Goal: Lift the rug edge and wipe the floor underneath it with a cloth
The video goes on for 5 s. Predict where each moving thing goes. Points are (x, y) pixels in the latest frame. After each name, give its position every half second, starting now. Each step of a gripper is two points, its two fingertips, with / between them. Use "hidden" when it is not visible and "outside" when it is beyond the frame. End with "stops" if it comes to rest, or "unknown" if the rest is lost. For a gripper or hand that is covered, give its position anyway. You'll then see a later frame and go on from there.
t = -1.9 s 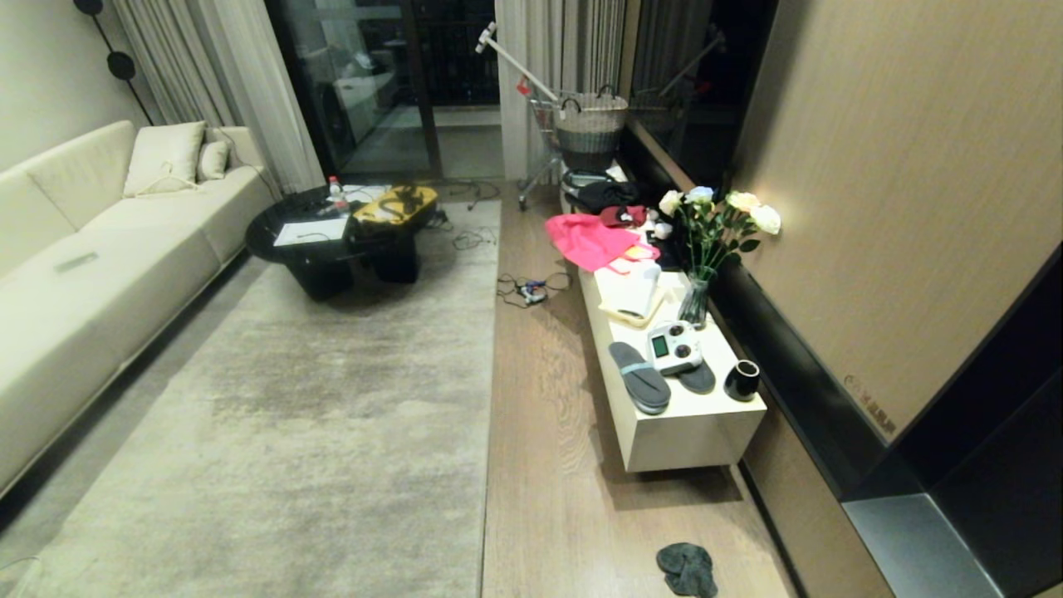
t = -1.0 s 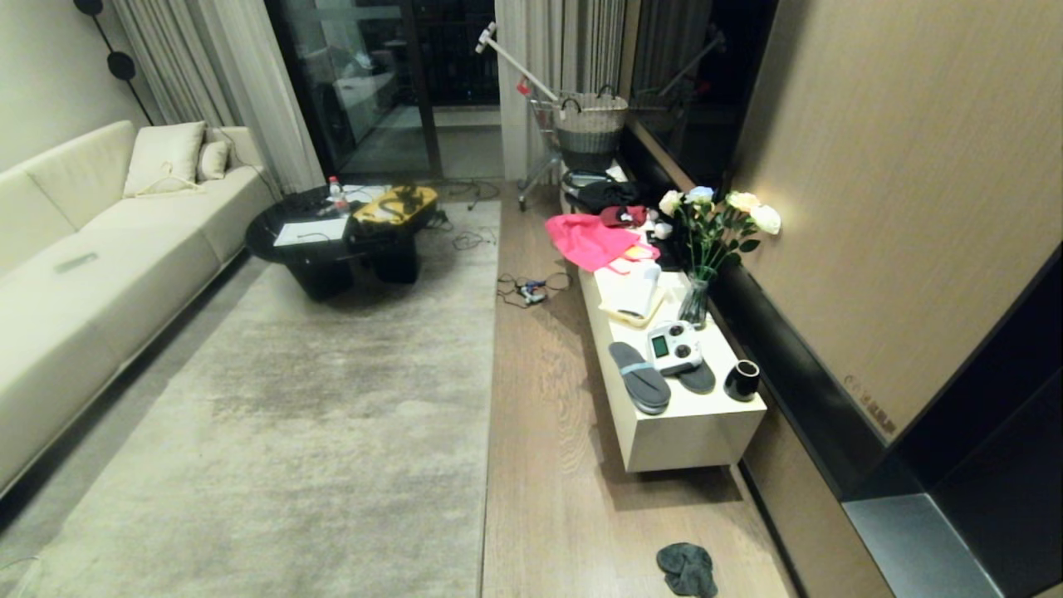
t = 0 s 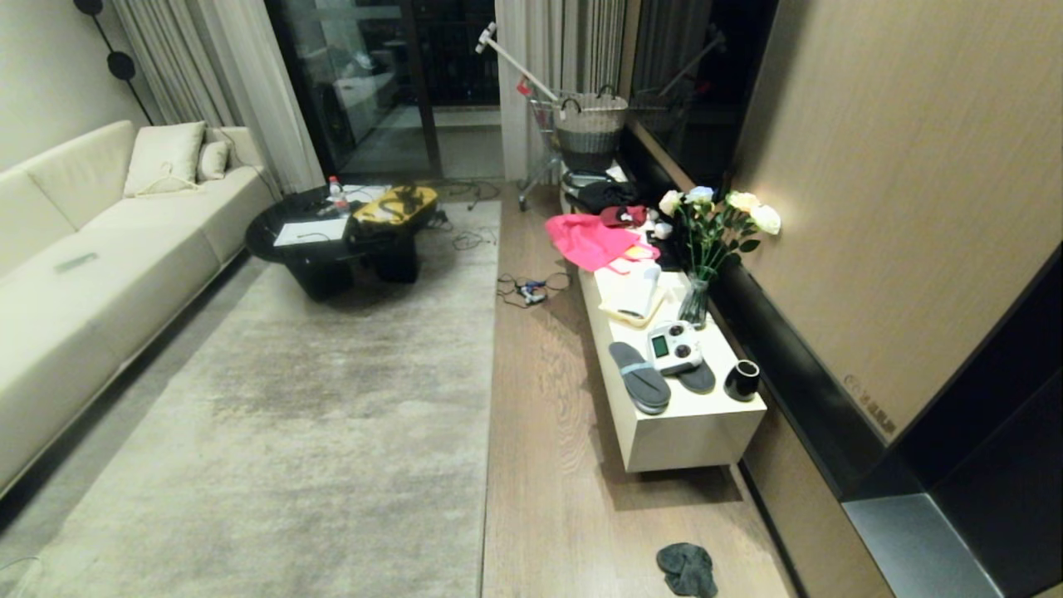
dark gray cloth: (686, 570) (686, 570) (686, 570) (686, 570) (686, 570) (687, 568) (690, 564) (693, 559) (696, 554) (702, 544) (708, 531)

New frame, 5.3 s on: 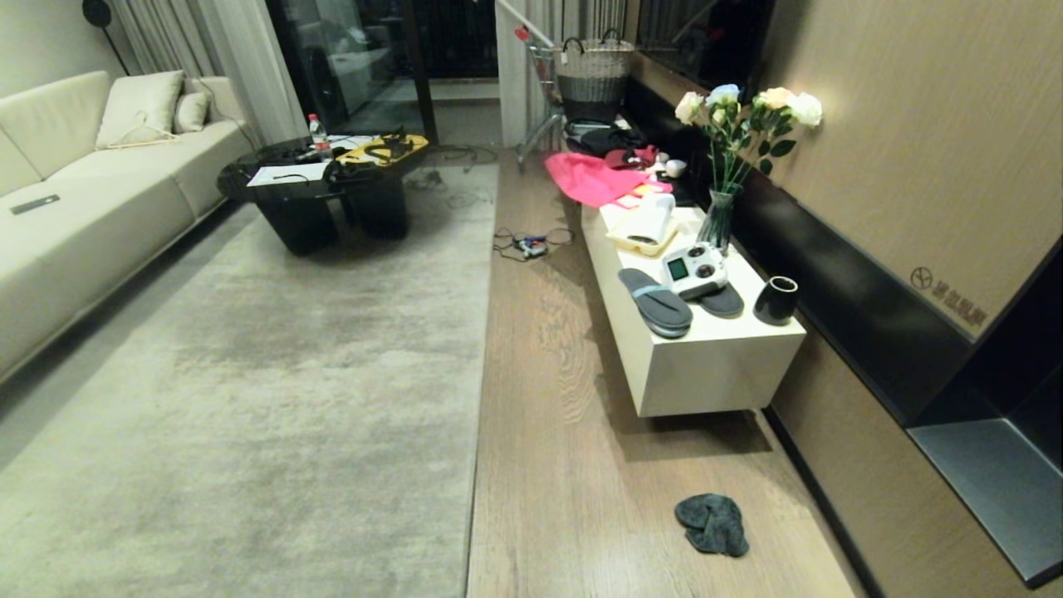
dark gray cloth: (713, 523) (719, 512) (721, 508) (722, 507) (722, 507) (723, 507) (723, 507) (723, 507) (723, 507) (723, 494) (725, 470)

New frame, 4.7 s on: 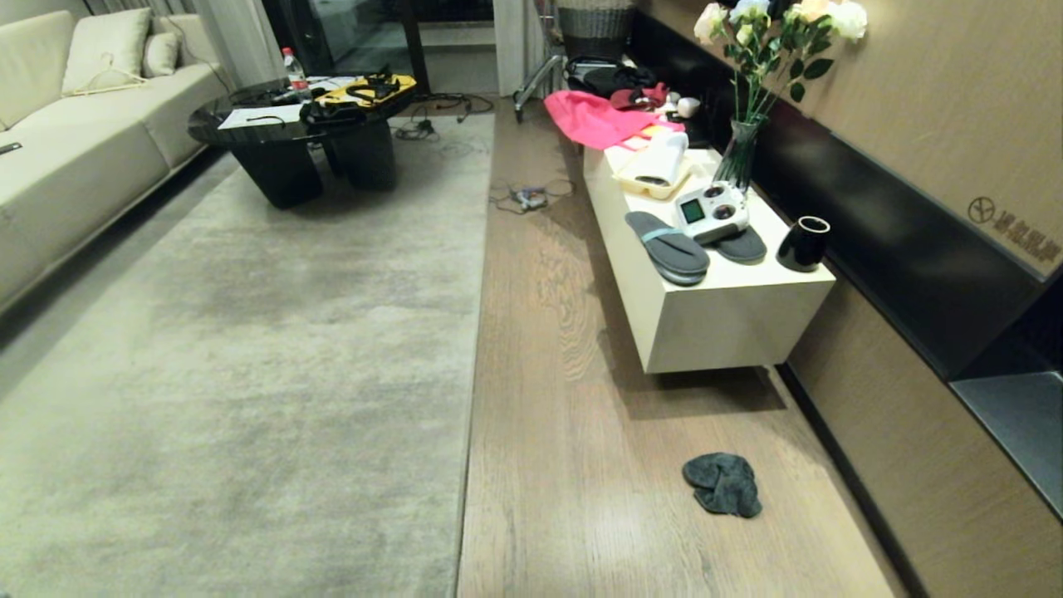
dark gray cloth: (723, 483) (726, 458) (730, 434) (736, 410) (744, 387) (753, 366) (767, 343) (783, 321) (804, 299) (830, 276) (860, 255)

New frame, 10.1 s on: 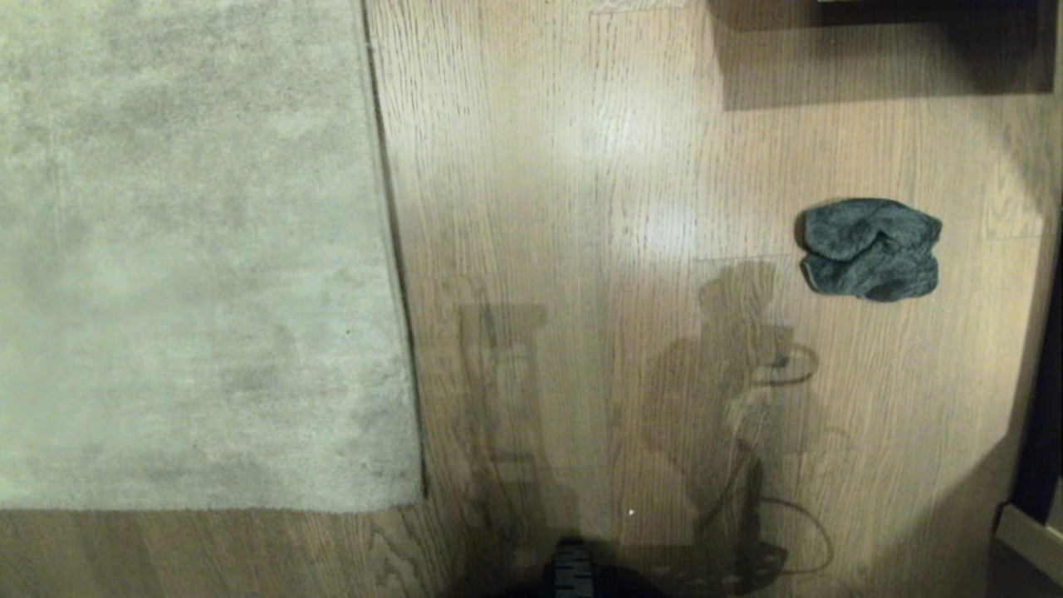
robot's right gripper: (1061, 478)/outside (956, 358)/(957, 359) (880, 323)/(881, 323) (816, 302)/(818, 302) (774, 293)/(802, 294) (806, 267)/(864, 271) (863, 234)/(942, 240) (889, 260)/(974, 269) (871, 277)/(952, 286) (859, 285)/(926, 292) (891, 278)/(899, 279)

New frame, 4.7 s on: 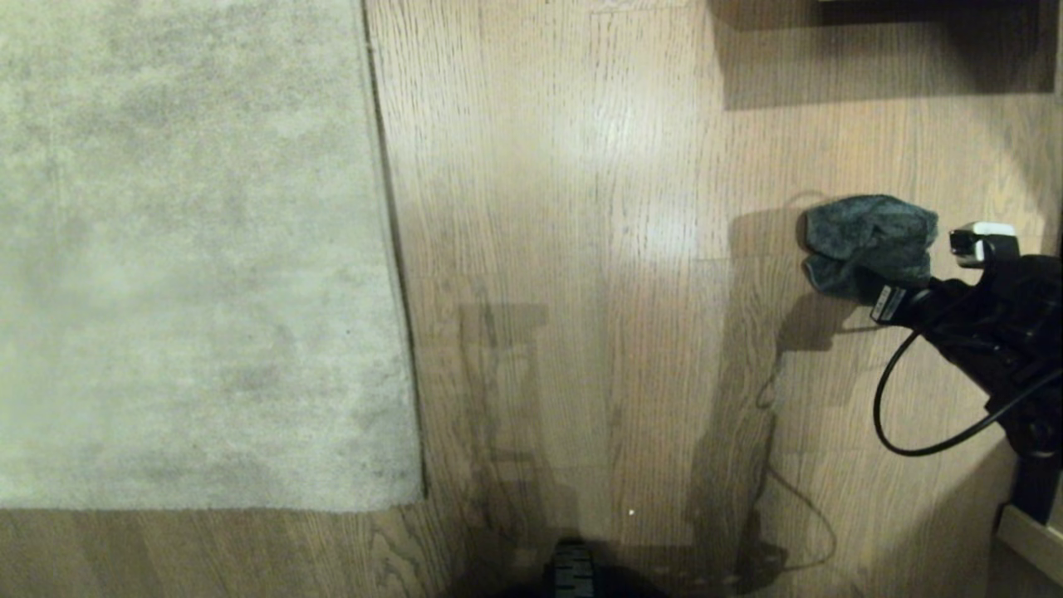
dark gray cloth: (870, 244) (870, 235) (901, 217) (936, 199) (993, 194) (1003, 318) (1004, 396) (997, 456) (990, 513) (999, 507) (1000, 507)
robot's right gripper: (868, 284)/(912, 288) (901, 270)/(904, 271) (935, 257)/(938, 257) (994, 237)/(997, 238) outside outside outside outside outside outside outside

